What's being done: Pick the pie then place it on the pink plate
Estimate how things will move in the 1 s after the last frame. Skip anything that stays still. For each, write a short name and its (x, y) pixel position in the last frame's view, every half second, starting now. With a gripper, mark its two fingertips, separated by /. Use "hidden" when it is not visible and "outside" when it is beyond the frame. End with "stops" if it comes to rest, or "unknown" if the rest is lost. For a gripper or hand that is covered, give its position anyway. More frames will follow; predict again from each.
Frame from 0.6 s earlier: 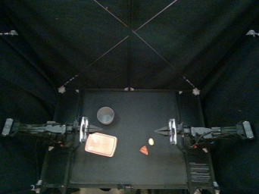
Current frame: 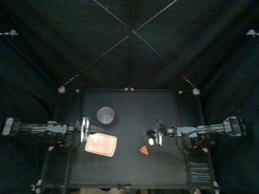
right gripper: (143, 133)/(143, 134) (142, 133)/(143, 142) (145, 142)/(149, 156)

